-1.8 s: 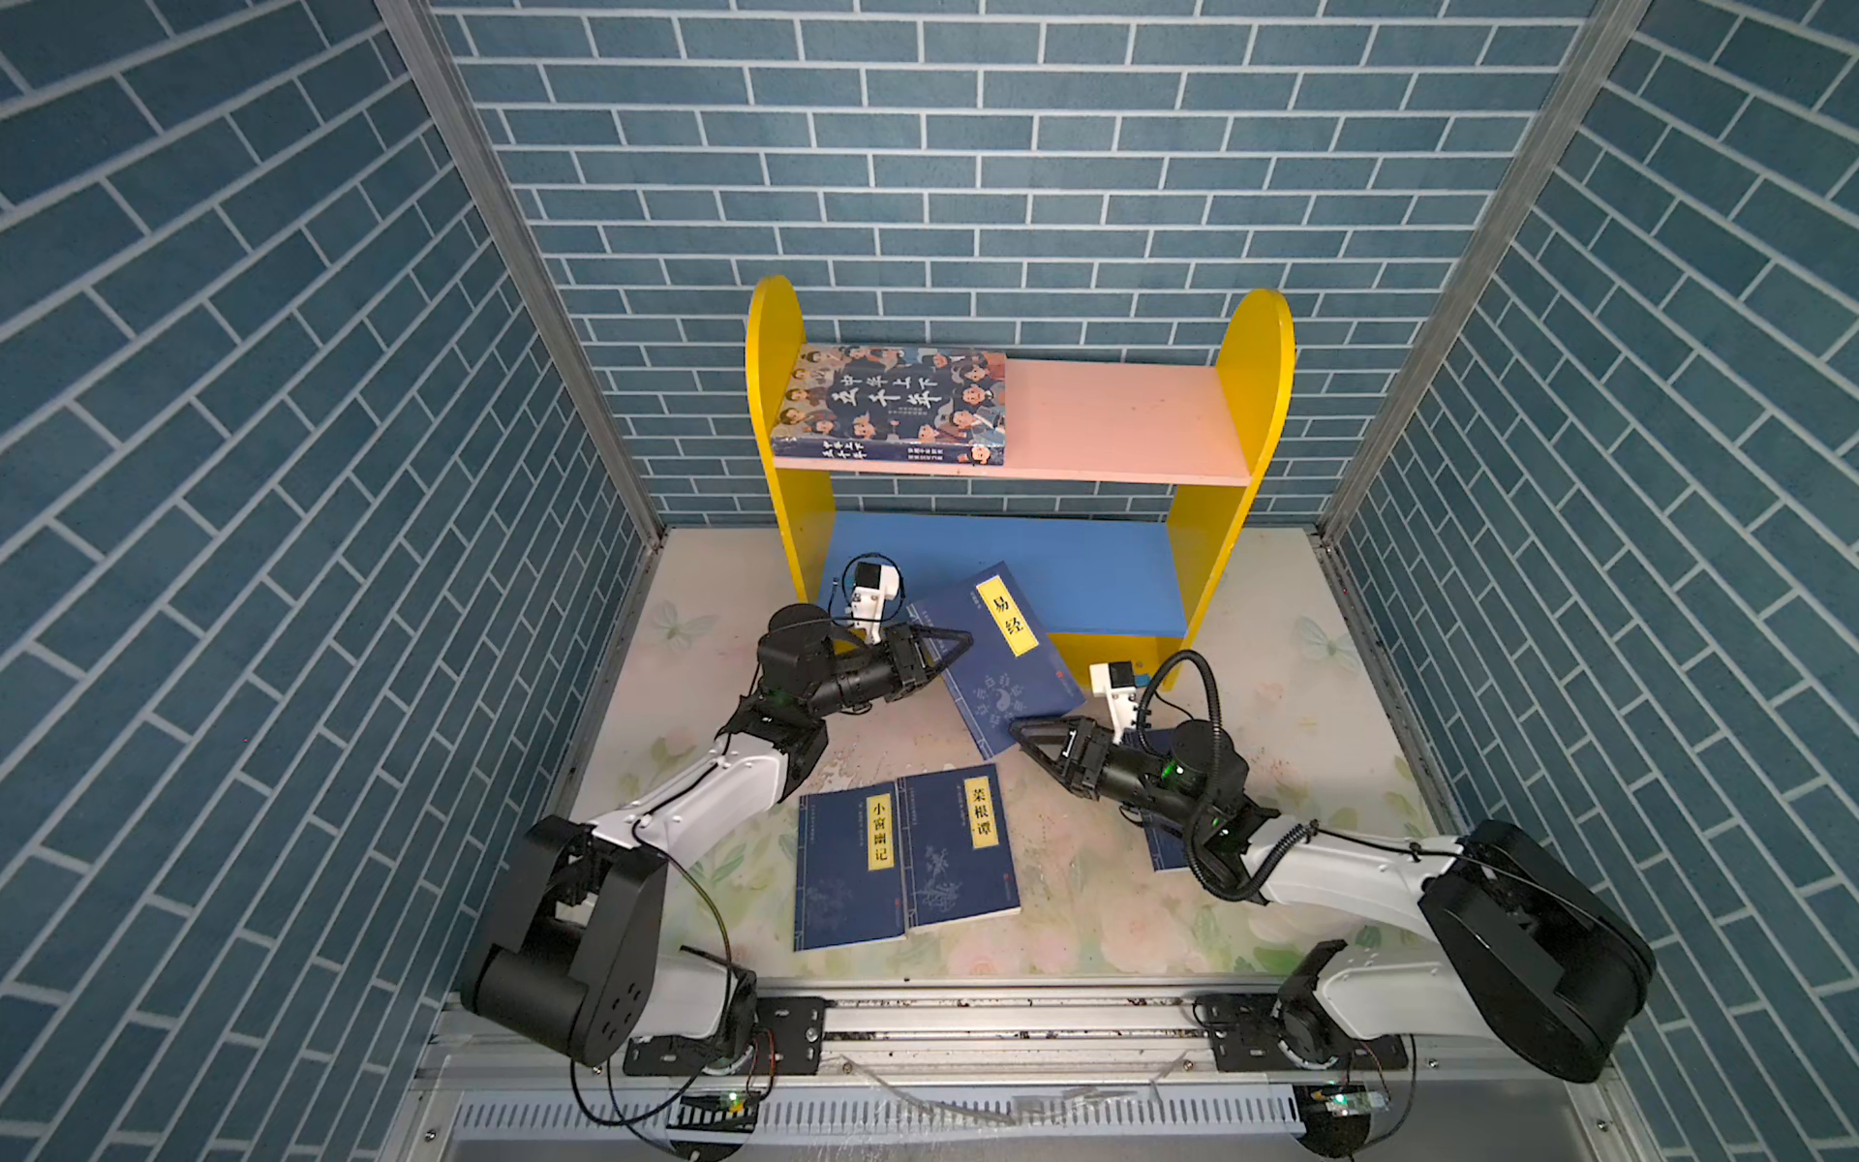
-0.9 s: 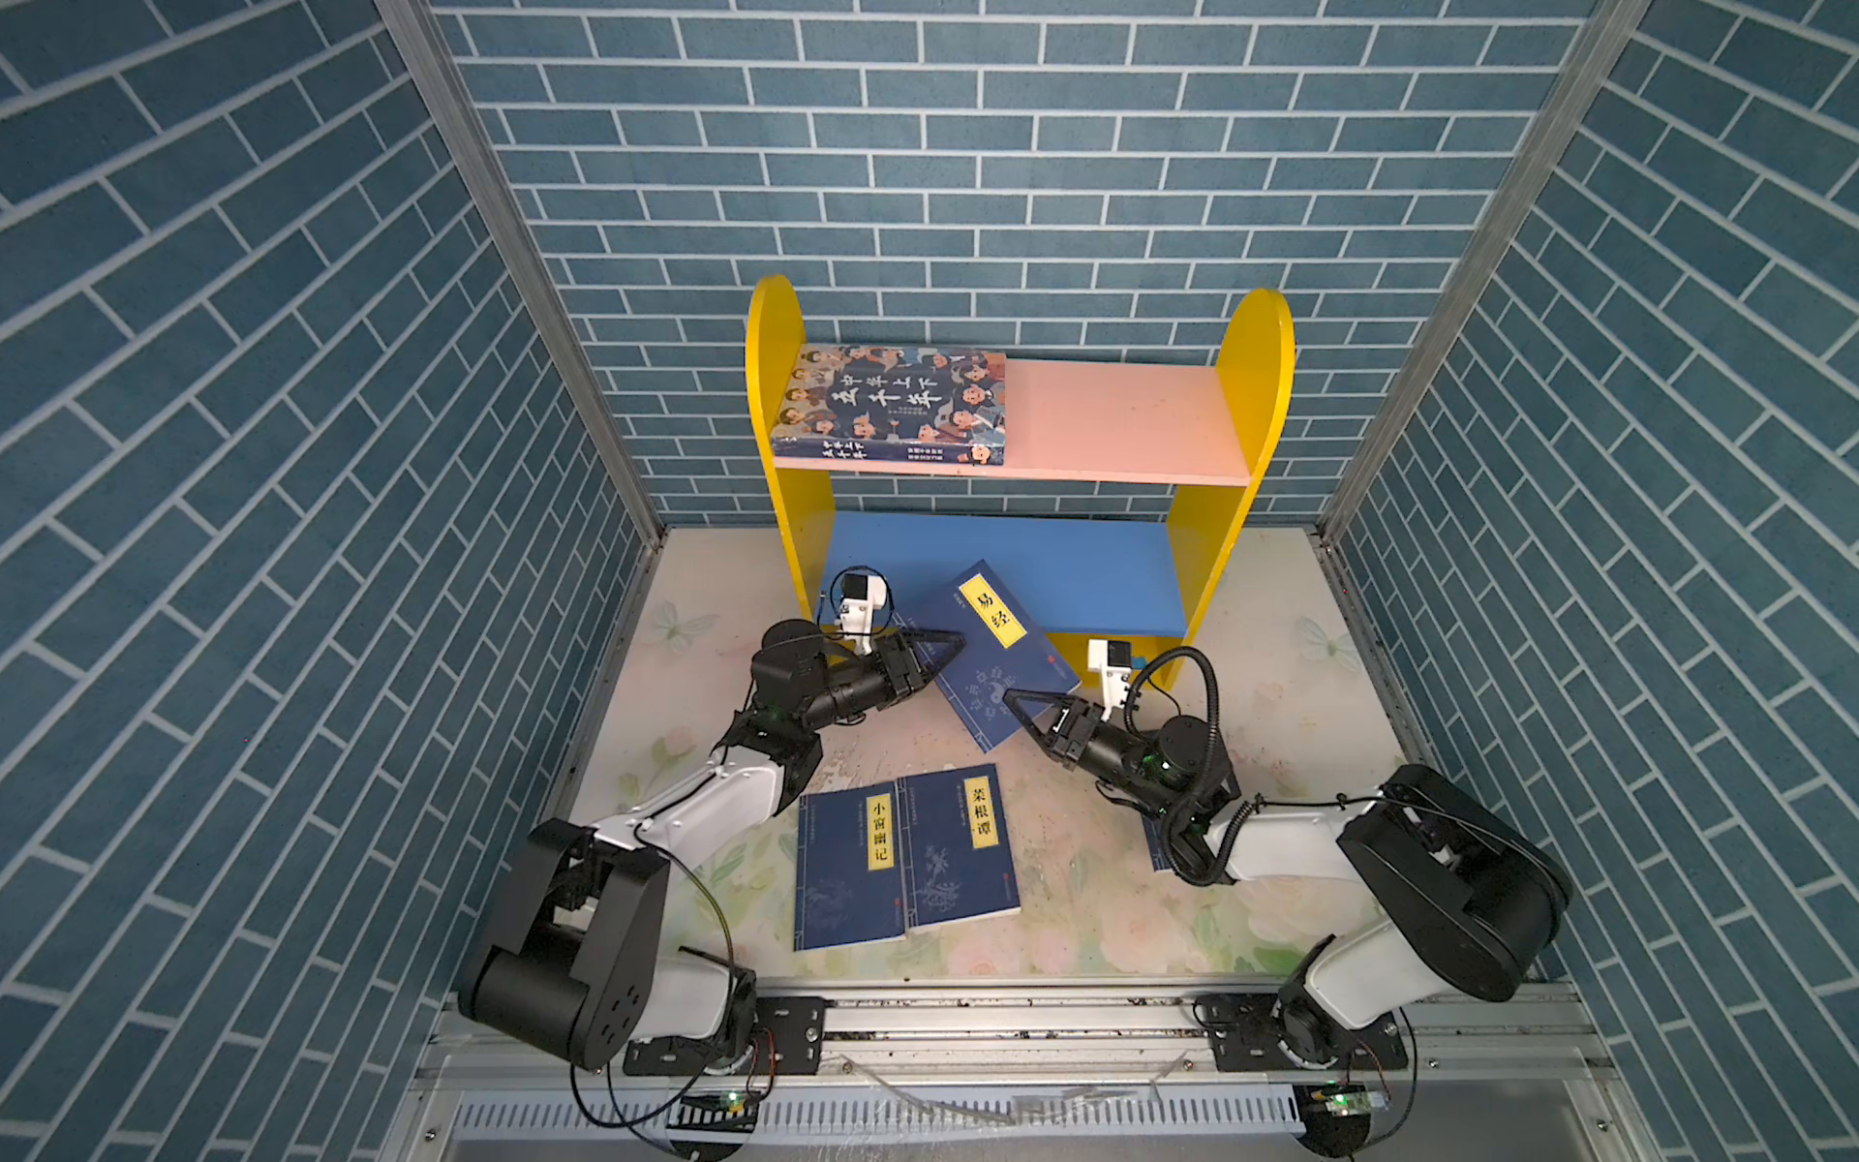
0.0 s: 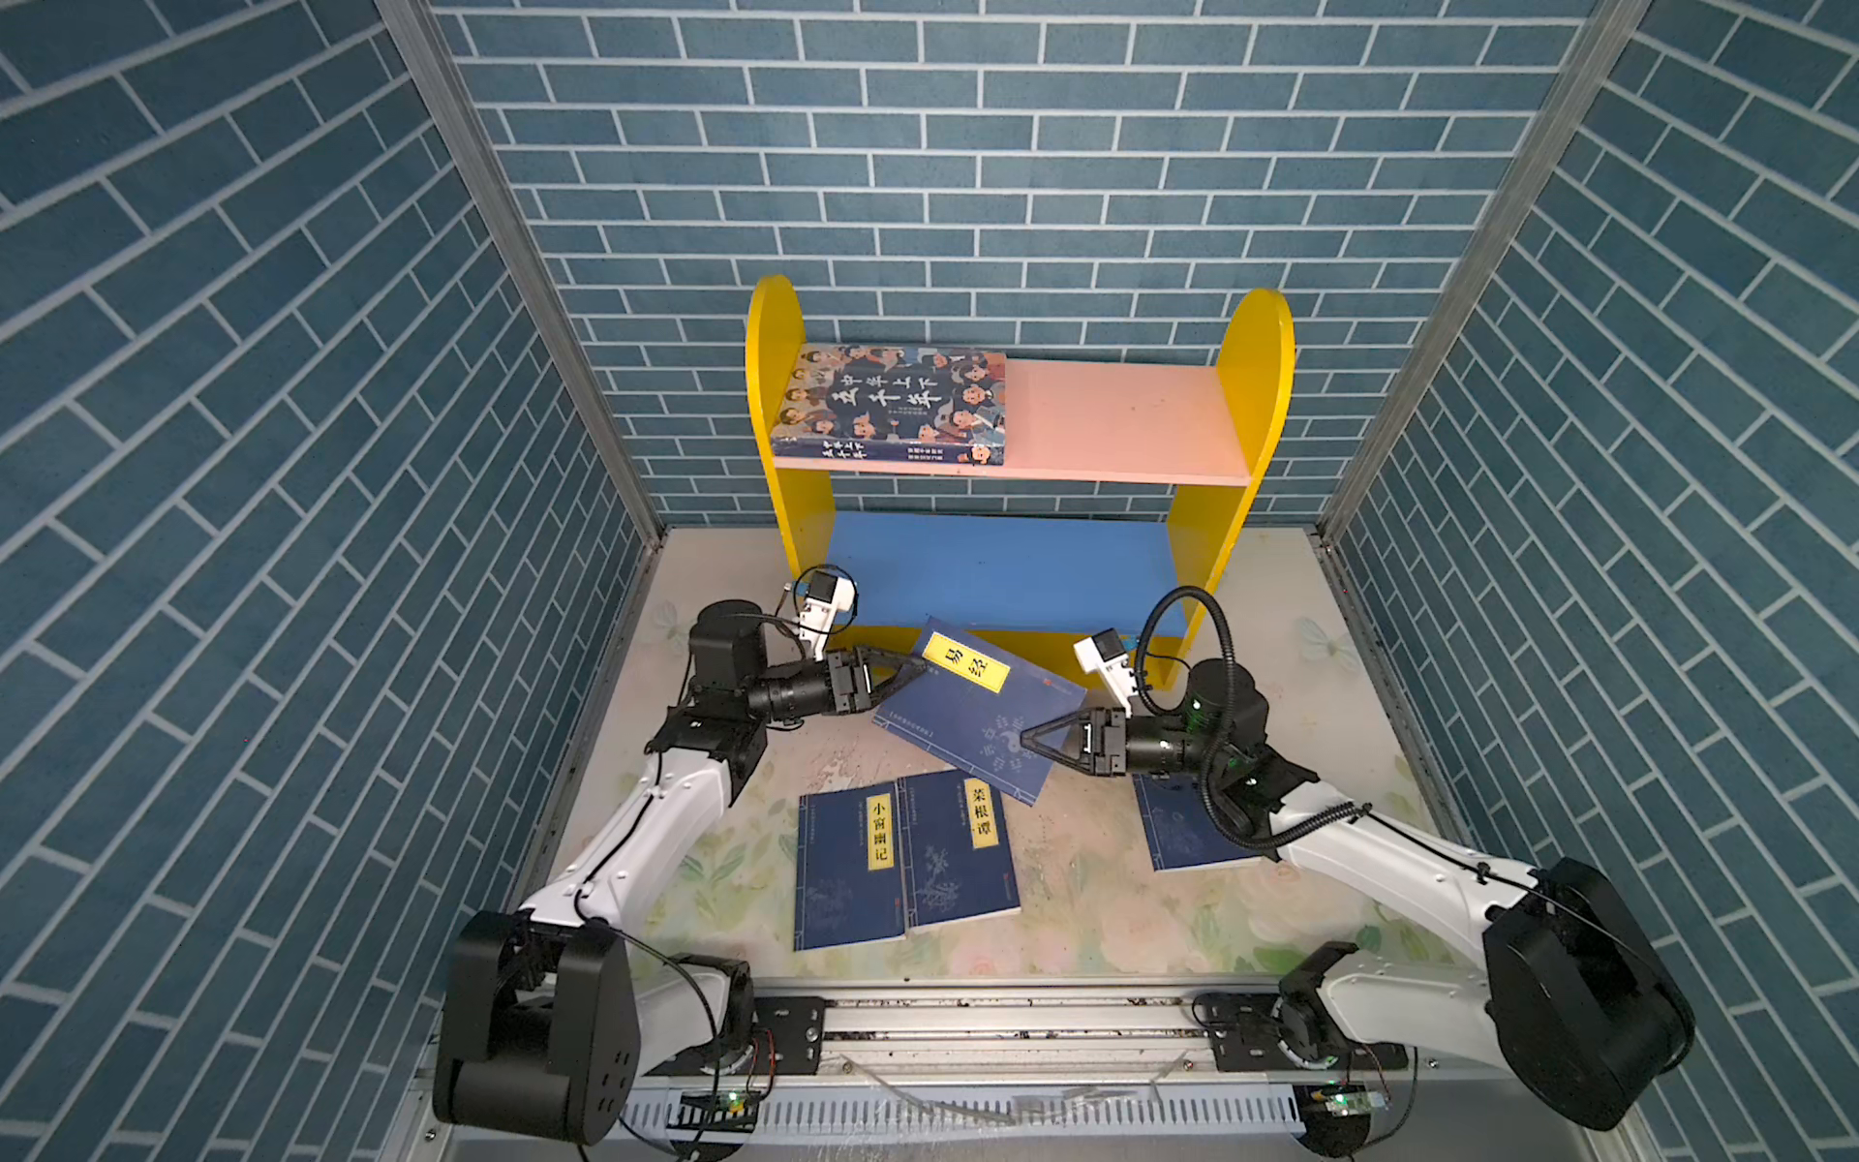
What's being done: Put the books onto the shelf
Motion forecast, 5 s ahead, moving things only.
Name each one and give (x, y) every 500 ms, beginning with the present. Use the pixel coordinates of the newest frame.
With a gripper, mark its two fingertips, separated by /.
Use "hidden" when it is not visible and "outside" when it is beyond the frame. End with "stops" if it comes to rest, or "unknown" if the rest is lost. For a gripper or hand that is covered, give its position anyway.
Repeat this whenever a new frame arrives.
blue book with two-character yellow label: (979, 706) (973, 694) (967, 683) (955, 671) (946, 666) (935, 644) (925, 616) (914, 589) (904, 579) stops
robot's left gripper: (909, 668)/(923, 666) (932, 685)/(933, 685) (925, 662)/(926, 661) (913, 650)/(914, 649) (891, 658)/(900, 654) (835, 631)/(865, 625) stops
robot's right gripper: (1024, 737)/(1024, 737) (1017, 735)/(1017, 735) (1013, 720)/(1015, 720) (1004, 702)/(1004, 704) (996, 700)/(996, 701) (996, 665)/(996, 666) (978, 637)/(979, 639) (955, 607)/(956, 610) (943, 591)/(945, 593) stops

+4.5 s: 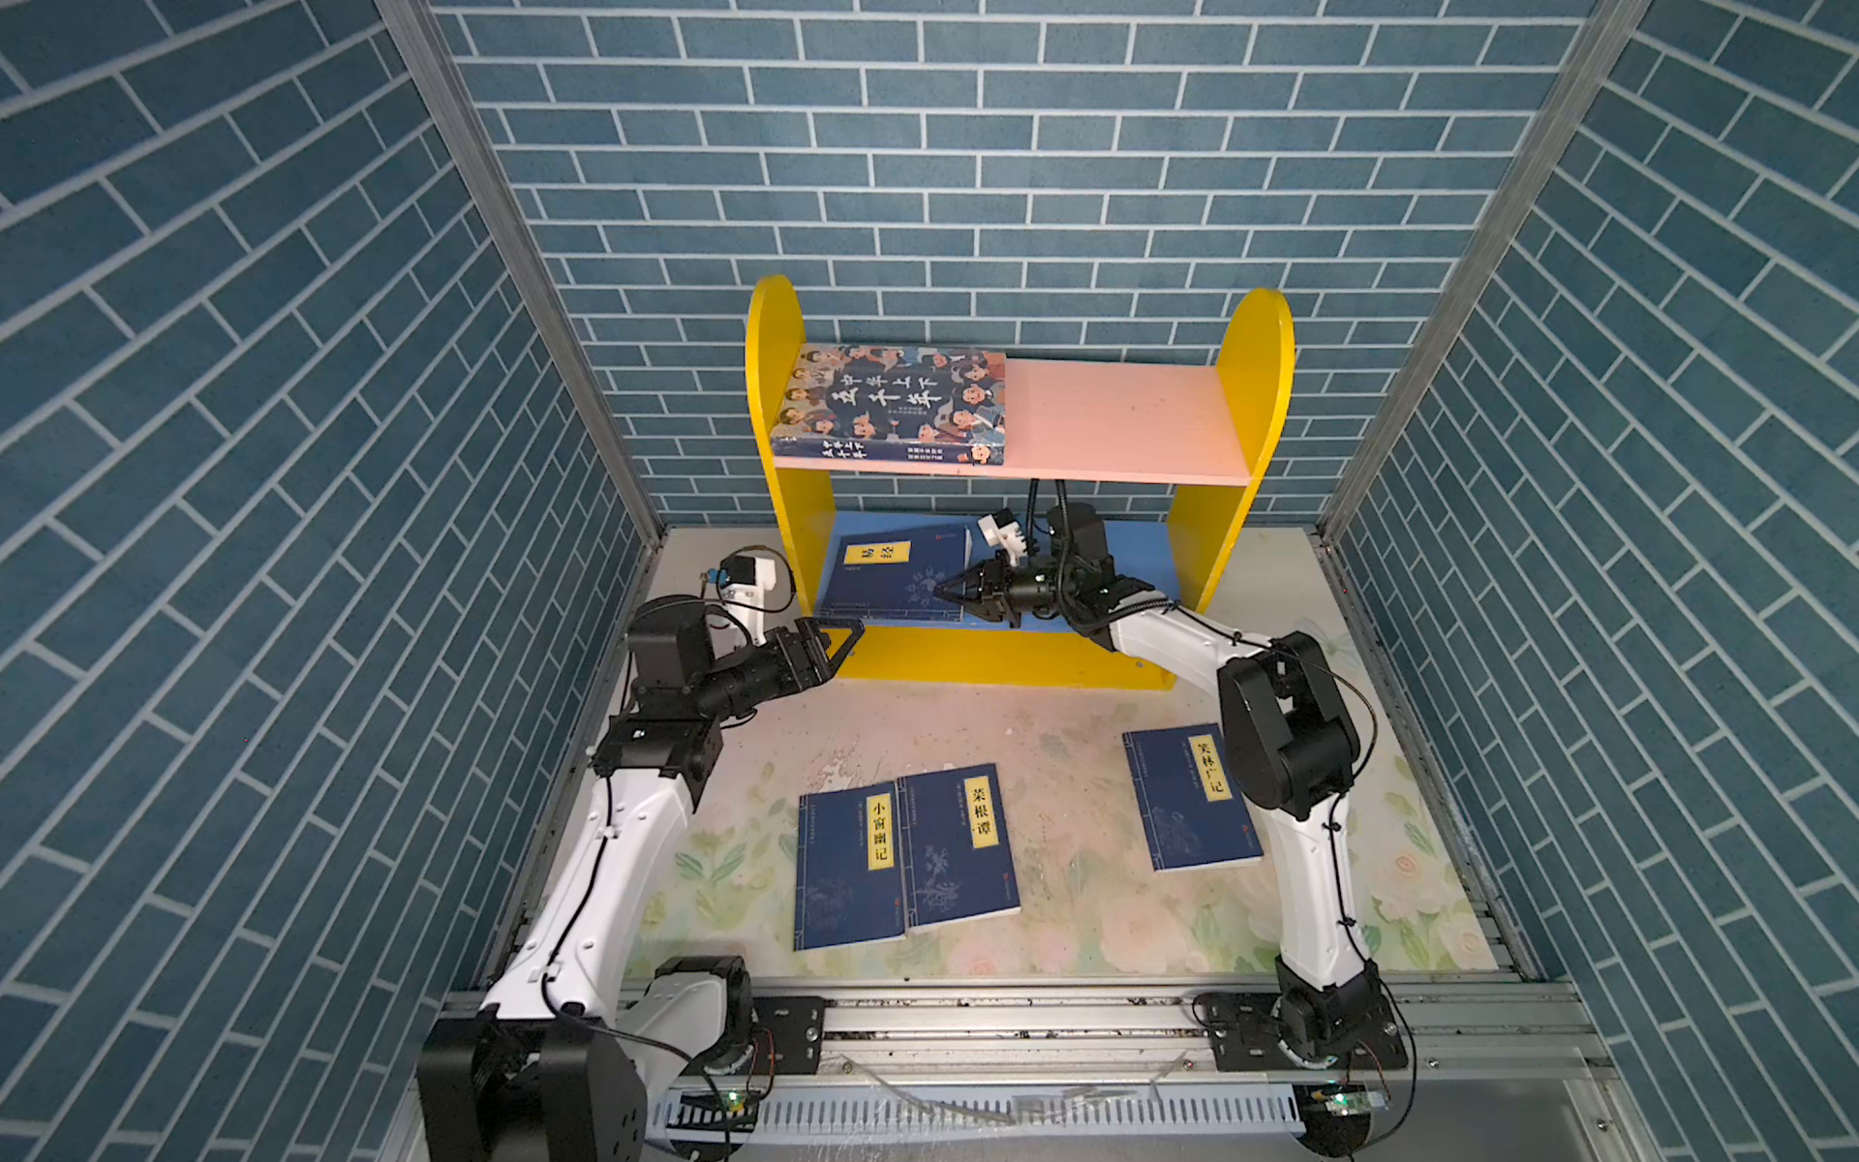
robot's left gripper: (831, 635)/(861, 626) (830, 636)/(860, 628) (829, 639)/(860, 630) (811, 655)/(845, 639) (804, 668)/(829, 654) (810, 652)/(824, 646) (804, 651)/(816, 646) (805, 646)/(817, 641) (806, 647)/(820, 641) (805, 657)/(826, 648) (814, 686)/(840, 677)
robot's right gripper: (933, 593)/(935, 596) (929, 589)/(942, 603) (953, 580)/(976, 593) (963, 586)/(976, 592) (959, 592)/(967, 595) (955, 586)/(961, 588) (950, 587)/(955, 590) (948, 586)/(953, 589) (947, 585)/(952, 588) (948, 584)/(959, 591) (981, 615)/(995, 623)

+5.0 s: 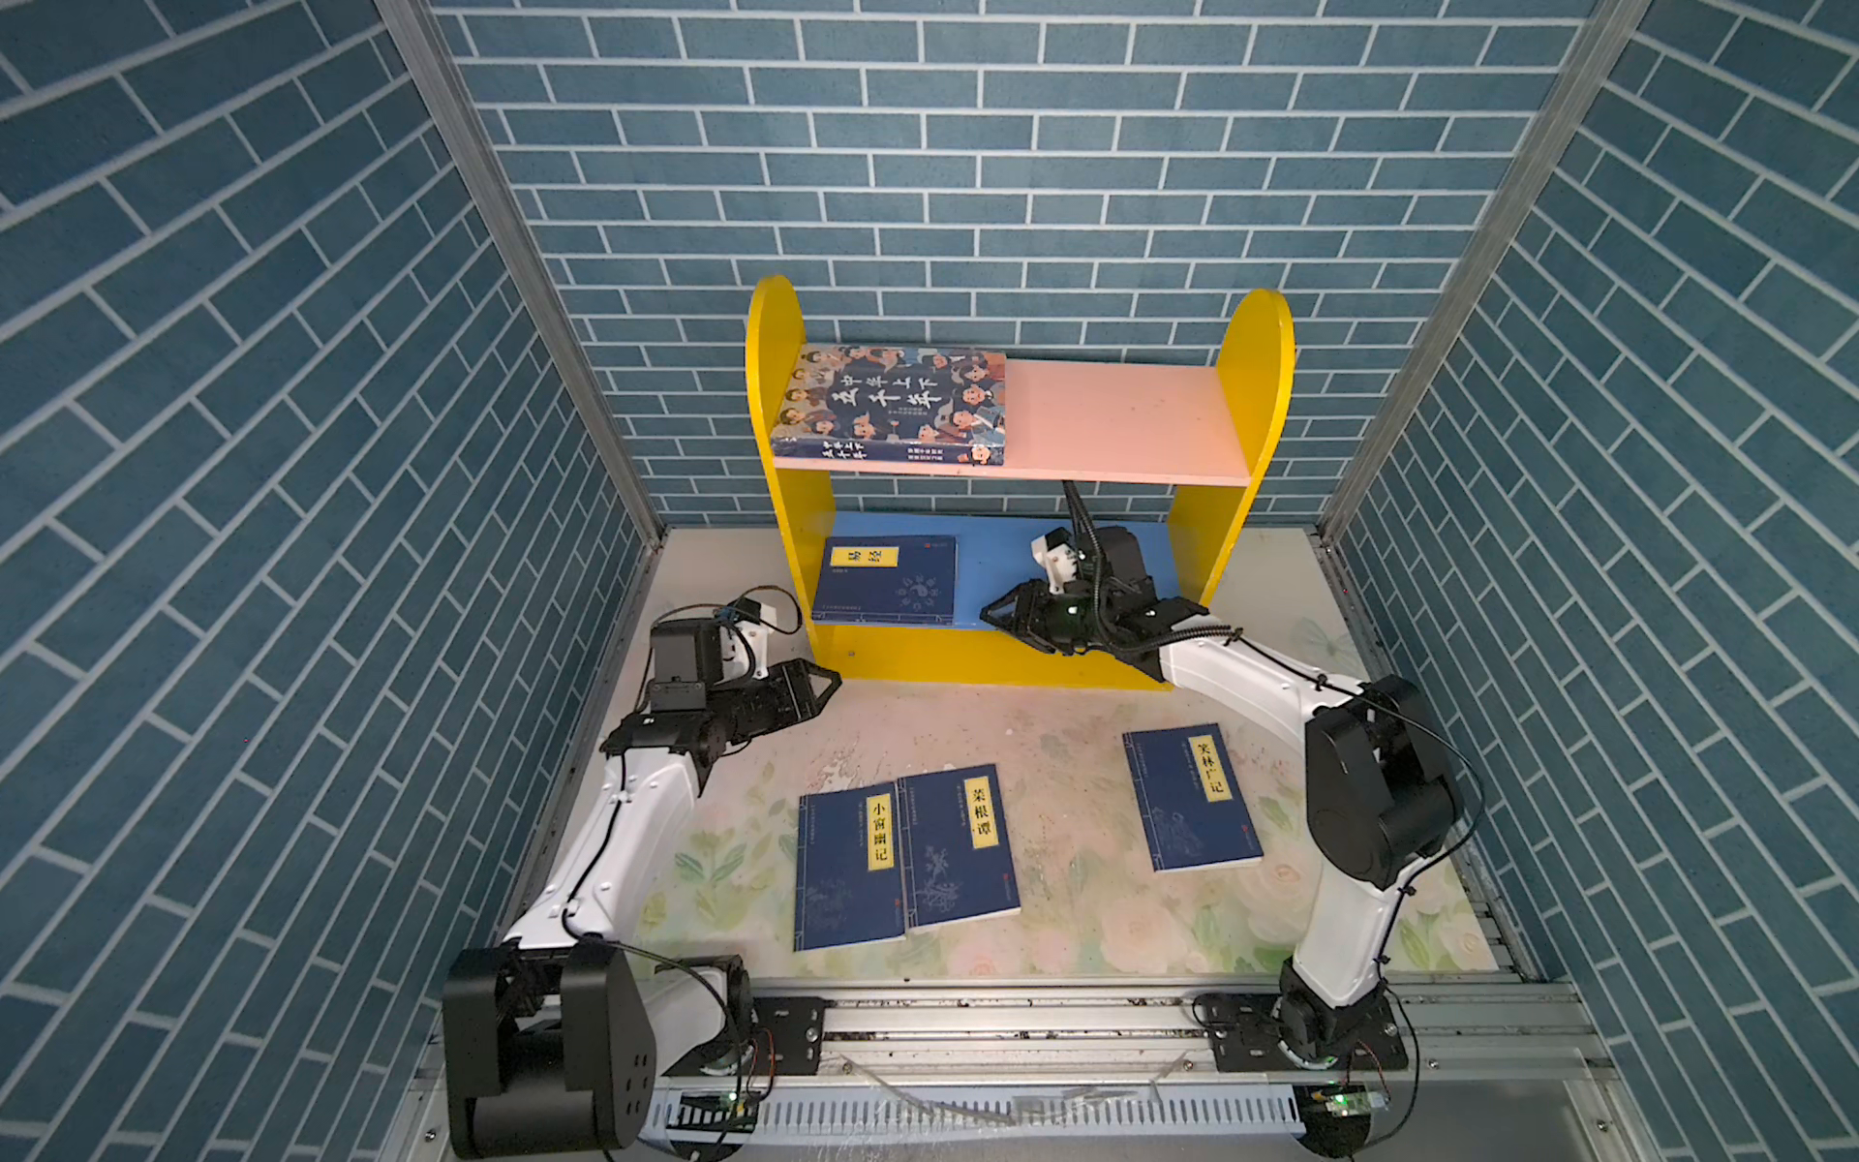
blue book with four-character yellow label: (1191, 796) (1191, 796) (1191, 796) (1191, 796) (1191, 796) (1184, 796) (1176, 796) (1133, 793) (1130, 793) (1128, 793) (1113, 794)
robot's left gripper: (814, 686)/(840, 677) (850, 707)/(870, 700) (938, 752)/(957, 761) (970, 749)/(1001, 772) (952, 758)/(988, 779) (935, 751)/(974, 767) (939, 751)/(978, 760) (952, 752)/(987, 760) (1015, 772)/(1050, 783) (1021, 779)/(1056, 792) (1035, 786)/(1068, 799)
robot's right gripper: (981, 615)/(995, 623) (1014, 679)/(1031, 685) (1114, 774)/(1150, 785) (1212, 771)/(1257, 804) (1214, 771)/(1257, 806) (1211, 769)/(1256, 800) (1199, 767)/(1240, 796) (1140, 787)/(1182, 806) (1159, 792)/(1205, 816) (1139, 777)/(1179, 797) (1120, 783)/(1157, 801)

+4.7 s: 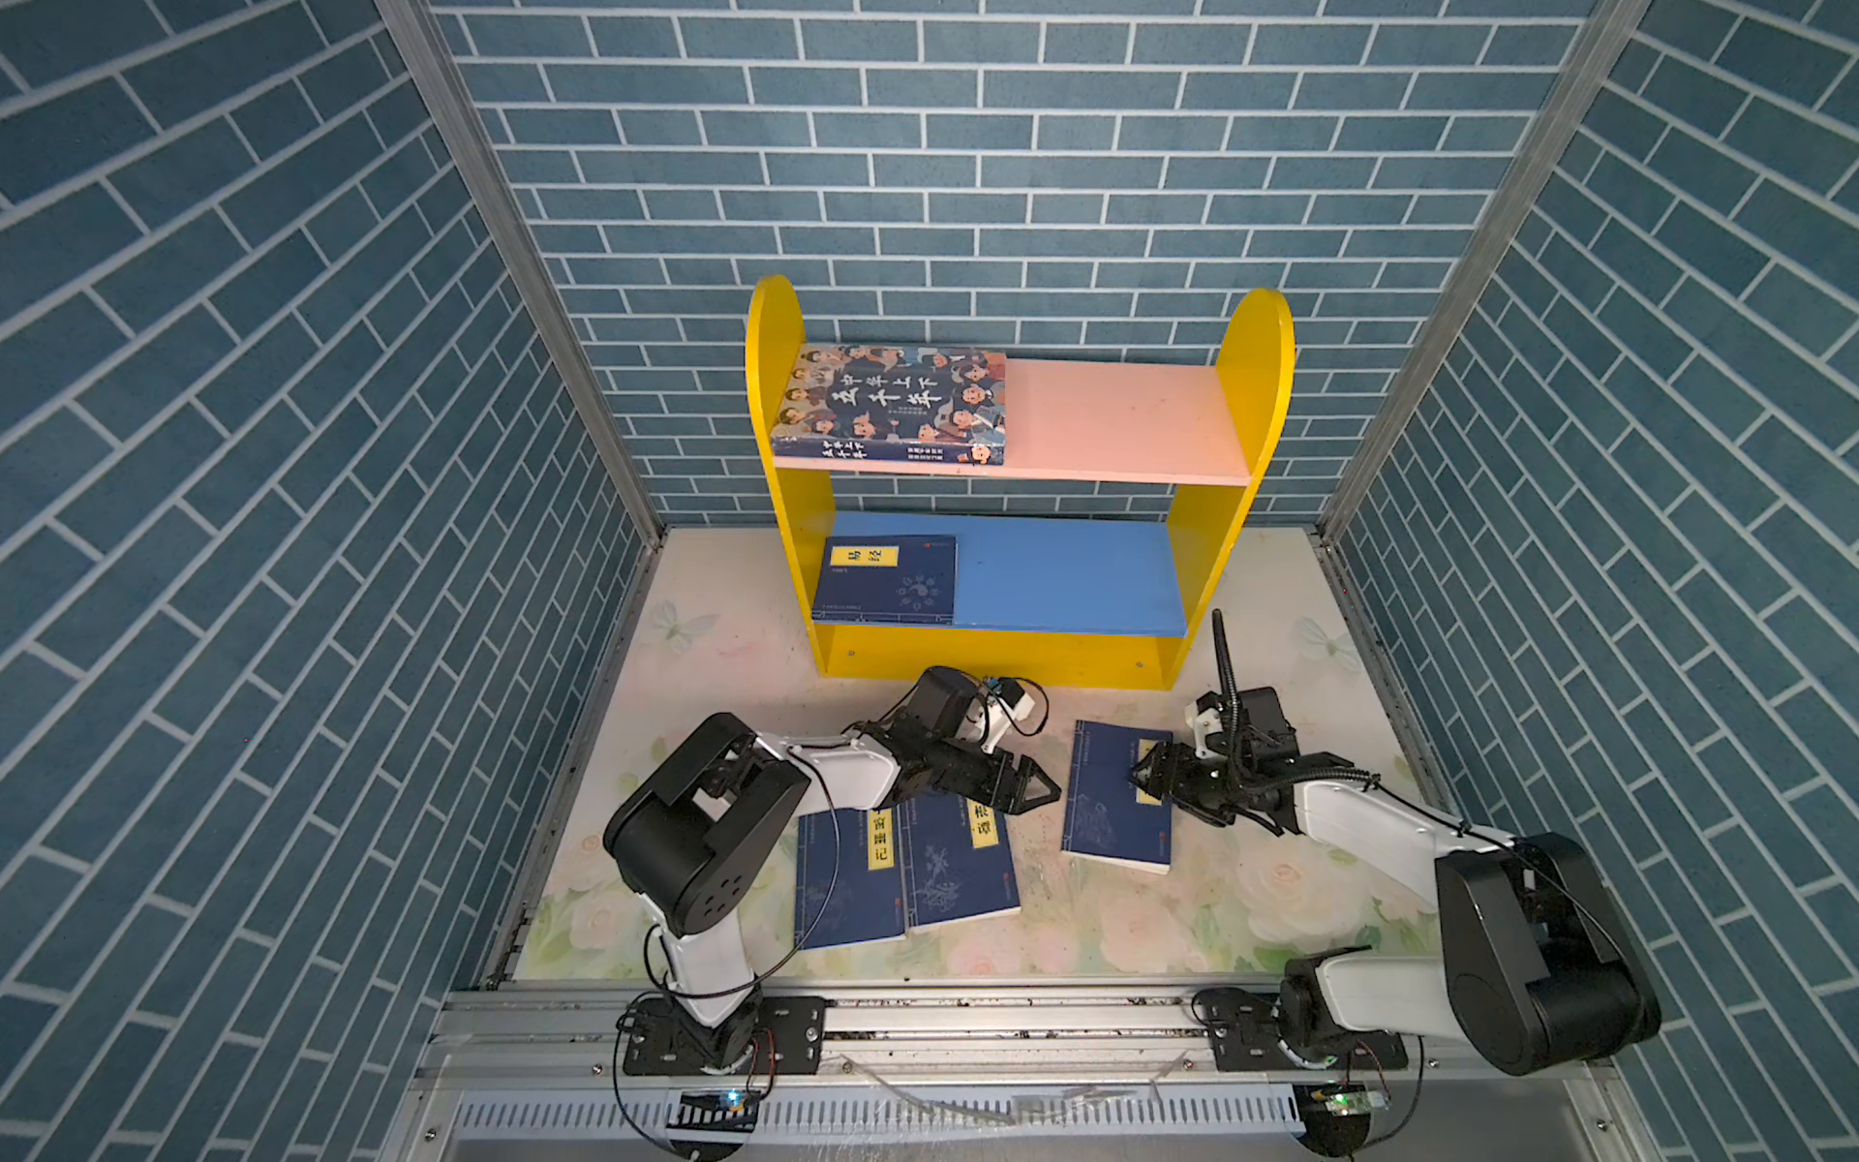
blue book with four-character yellow label: (1118, 793) (1110, 795) (1101, 796) (1104, 802) (1101, 800) (1100, 776) (1086, 754) (1068, 748) (1049, 740) (1031, 729) (982, 671)
robot's left gripper: (1025, 781)/(1059, 794) (1043, 784)/(1075, 796) (1053, 786)/(1081, 796) (1057, 793)/(1086, 804) (1051, 805)/(1079, 821) (1016, 730)/(1039, 752) (1002, 717)/(1020, 727) (1023, 709)/(1034, 709) (1030, 706)/(1032, 705) (1008, 684)/(1009, 685) (952, 631)/(954, 630)
robot's right gripper: (1129, 778)/(1167, 797) (1116, 784)/(1151, 801) (1120, 793)/(1145, 807) (1129, 801)/(1143, 811) (1133, 801)/(1136, 803) (1131, 770)/(1134, 772) (1120, 754)/(1122, 754) (1101, 740)/(1102, 740) (1085, 745)/(1086, 746) (1095, 724)/(1112, 728) (1109, 732)/(1125, 745)

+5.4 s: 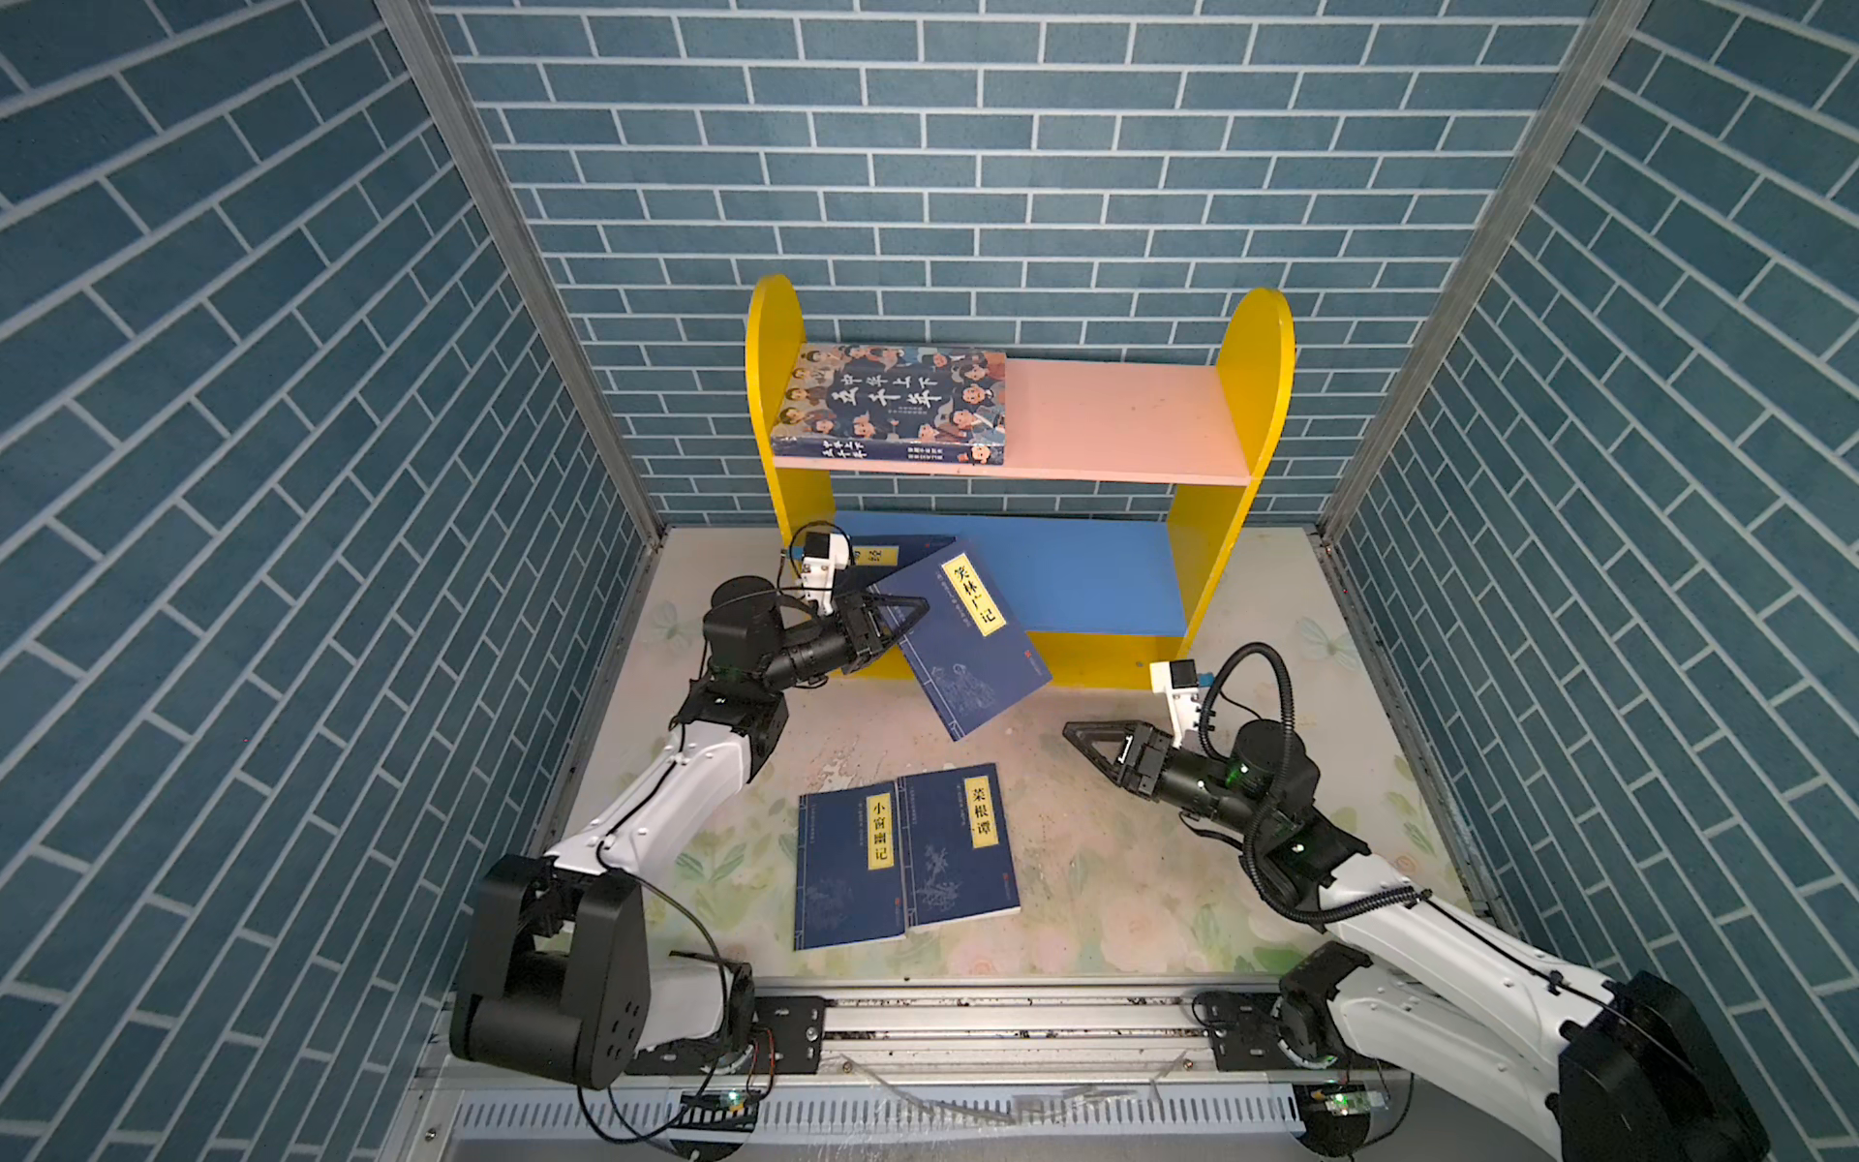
blue book with four-character yellow label: (959, 636) (956, 630) (956, 630) (951, 630) (959, 643) (1002, 677) (989, 708) (980, 689) (971, 672) (961, 660) (953, 619)
robot's left gripper: (923, 607)/(925, 605) (920, 603)/(921, 602) (919, 601)/(921, 599) (915, 605)/(916, 603) (902, 631)/(916, 621) (886, 664)/(910, 660) (931, 694)/(939, 694) (946, 695)/(947, 696) (931, 662)/(932, 662) (910, 657)/(918, 656) (839, 641)/(868, 635)
robot's right gripper: (1067, 729)/(1079, 739) (1011, 720)/(1025, 728) (989, 694)/(997, 704) (979, 665)/(980, 670) (988, 675)/(988, 676) (1032, 706)/(1032, 706) (1034, 732)/(1034, 732) (1028, 727)/(1030, 727) (1022, 714)/(1022, 716) (1005, 711)/(1005, 711) (995, 663)/(995, 664)

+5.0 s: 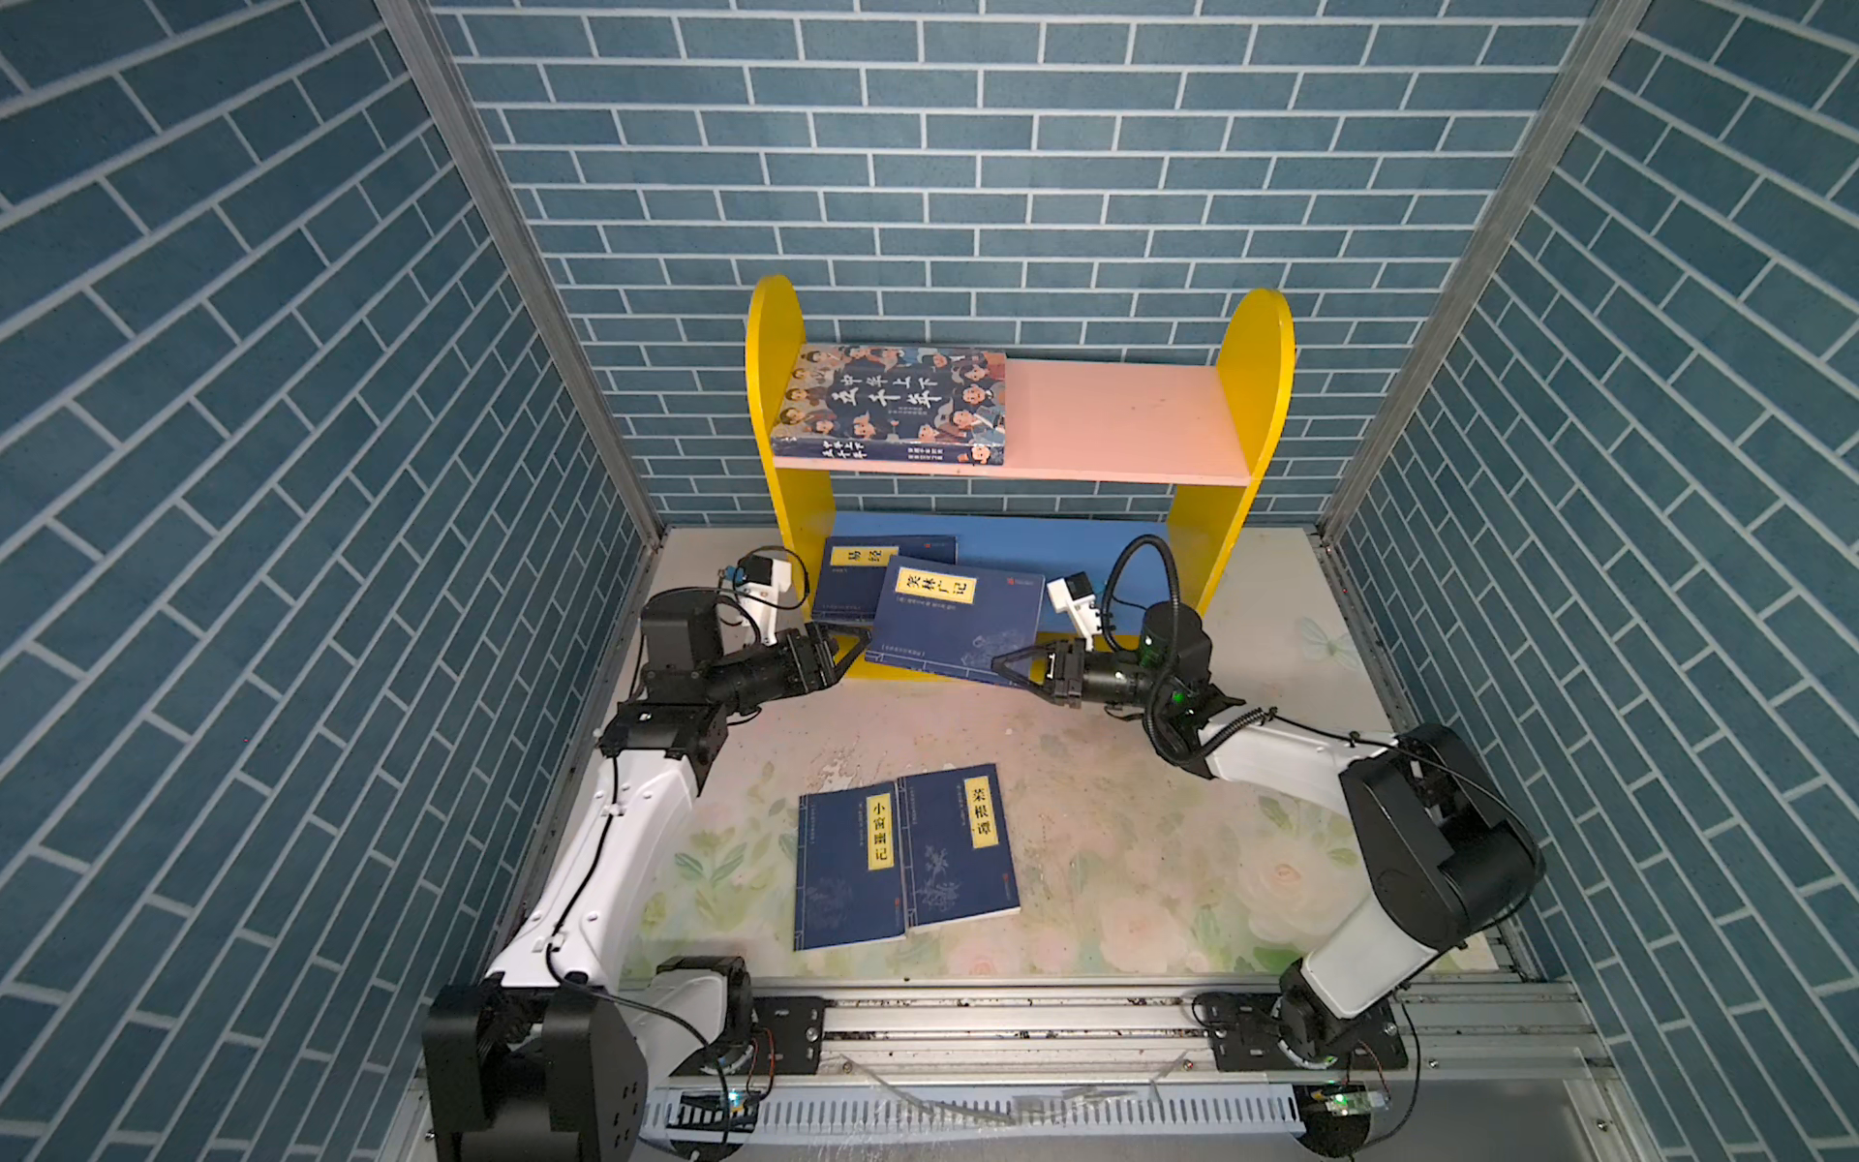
blue book with four-character yellow label: (953, 619) (938, 582) (924, 571) (916, 569) (913, 572) (914, 575) (914, 575) (913, 575) (906, 575) stops
robot's left gripper: (839, 641)/(868, 635) (837, 644)/(867, 637) (839, 642)/(868, 634) (838, 641)/(868, 634) (838, 639)/(868, 632) (837, 642)/(867, 635) (836, 642)/(867, 635) (834, 644)/(865, 636) (808, 650)/(848, 641) (780, 633)/(821, 627) (777, 629)/(816, 623)
robot's right gripper: (995, 663)/(995, 664) (975, 623)/(976, 625) (959, 602)/(961, 604) (951, 596)/(953, 598) (945, 596)/(954, 606) (958, 587)/(977, 596) (973, 584)/(987, 590) (975, 586)/(980, 589) (970, 583)/(973, 585) stops

